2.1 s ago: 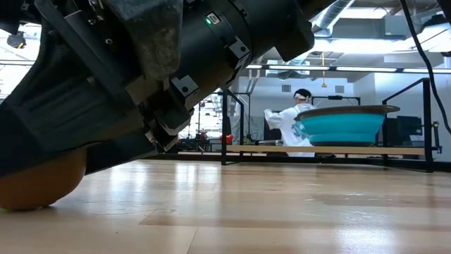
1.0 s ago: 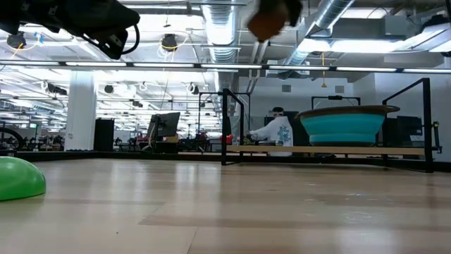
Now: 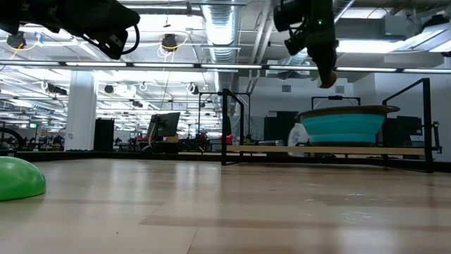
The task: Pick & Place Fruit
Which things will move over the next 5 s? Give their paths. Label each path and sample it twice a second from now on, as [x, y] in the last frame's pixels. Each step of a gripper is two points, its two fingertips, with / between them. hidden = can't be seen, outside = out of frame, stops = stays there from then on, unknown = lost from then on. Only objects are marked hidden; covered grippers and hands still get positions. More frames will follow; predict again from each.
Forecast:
green fruit half: [11, 179] [11, 179] [11, 179] [11, 179] [11, 179] [11, 179] [11, 179] [82, 174] [157, 169] [186, 167] [187, 167]
robot's left gripper: [137, 20]/[137, 20] [137, 20]/[137, 20] [130, 14]/[130, 14] [115, 32]/[115, 32] [84, 61]/[83, 61] [13, 112]/[12, 112] outside [45, 194]/[45, 194] [156, 189]/[156, 189] [178, 131]/[178, 131] [148, 59]/[148, 59]
robot's right gripper: [324, 83]/[325, 84] [330, 89]/[335, 89] [293, 68]/[293, 72] [252, 19]/[251, 19] [217, 42]/[217, 42] [195, 47]/[195, 47] [201, 47]/[201, 47] outside outside outside outside

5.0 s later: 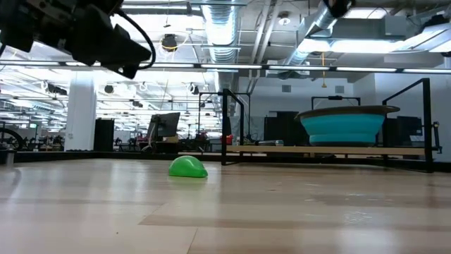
green fruit half: [187, 167] [187, 167] [187, 167] [187, 167] [188, 167] [190, 167] [219, 148] [278, 96] [321, 77] [340, 92] [342, 102]
robot's right gripper: outside [264, 98]/[266, 101] [205, 146]/[229, 155] [167, 173]/[197, 173] [174, 180]/[195, 179] [176, 177]/[192, 177] [202, 159]/[214, 159] [266, 104]/[270, 105] [316, 77]/[319, 77] [338, 103]/[341, 99] [335, 108]/[343, 102]

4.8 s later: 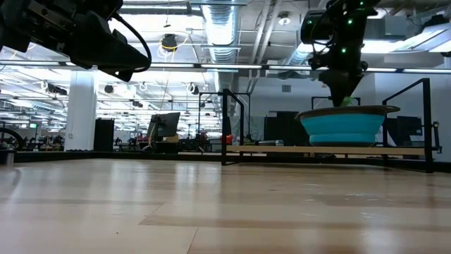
robot's left gripper: [145, 63]/[145, 63] [145, 63]/[145, 63] [145, 63]/[145, 63] [145, 63]/[145, 63] [145, 63]/[145, 63] [145, 63]/[145, 63] [141, 61]/[141, 61] [102, 88]/[102, 88] [21, 68]/[21, 68] outside outside
robot's right gripper: [336, 107]/[343, 102] [333, 107]/[340, 101] [325, 99]/[331, 95] [318, 81]/[327, 78] [317, 77]/[324, 75] [320, 71]/[321, 71] [323, 64]/[323, 64] [321, 69]/[321, 69] [289, 79]/[289, 79] [266, 87]/[266, 87] [267, 90]/[267, 90]

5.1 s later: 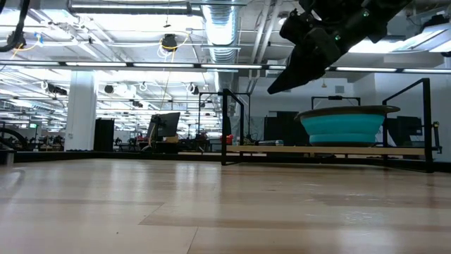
red and yellow fruit: hidden hidden hidden hidden [19, 78] [130, 37] [185, 13] [202, 20] [204, 18] [204, 20] [205, 22]
robot's left gripper: outside outside outside outside outside [137, 52]/[134, 30] [190, 24]/[190, 5] [207, 27]/[208, 11] [209, 24]/[210, 9] [209, 24]/[209, 8] [210, 27]/[211, 12]
robot's right gripper: [267, 91]/[267, 91] [269, 94]/[269, 94] [269, 94]/[269, 94] [269, 94]/[269, 94] [269, 93]/[269, 93] [269, 90]/[269, 90] [264, 79]/[264, 79] [247, 25]/[245, 27] [217, 14]/[217, 25] [187, 16]/[190, 25] [190, 21]/[191, 24]

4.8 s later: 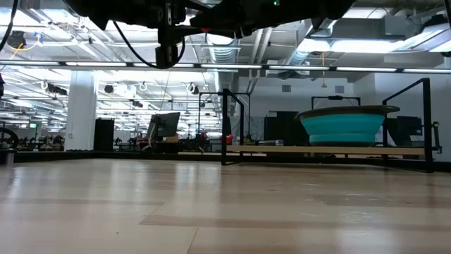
red and yellow fruit: [204, 20] [205, 24] [248, 42] [291, 64] [327, 92] hidden hidden hidden hidden hidden hidden
robot's left gripper: [210, 26]/[210, 10] [210, 33]/[211, 13] [214, 34]/[214, 8] [214, 33]/[215, 15] [214, 34]/[214, 16] [213, 28]/[212, 13] [210, 16]/[208, 9] [206, 18]/[206, 18] [159, 9]/[159, 9] [140, 2]/[140, 2] [134, 20]/[134, 20]
robot's right gripper: [189, 20]/[191, 24] [190, 22]/[191, 25] [209, 26]/[209, 29] [282, 69]/[282, 71] [322, 100]/[324, 101] [338, 103]/[339, 104] [333, 101]/[333, 101] [308, 84]/[308, 84] [306, 63]/[306, 63] [316, 40]/[316, 40] [335, 39]/[335, 39]

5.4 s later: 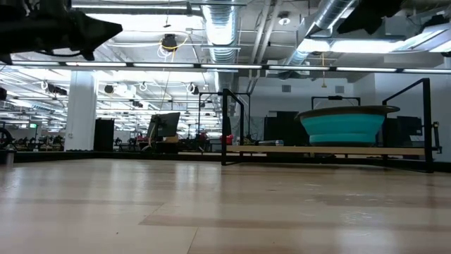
robot's left gripper: [123, 29]/[123, 29] [121, 43]/[121, 43] [125, 69]/[125, 69] [125, 75]/[125, 75] [125, 75]/[125, 75] [125, 76]/[125, 75] [126, 84]/[126, 84] [127, 102]/[127, 102] [127, 104]/[127, 104] [128, 103]/[128, 103] [126, 88]/[126, 88]
robot's right gripper: [338, 31]/[338, 31] [340, 28]/[340, 28] [343, 23]/[343, 23] [368, 12]/[368, 12] outside outside [360, 49]/[360, 49] [360, 74]/[360, 74] stops

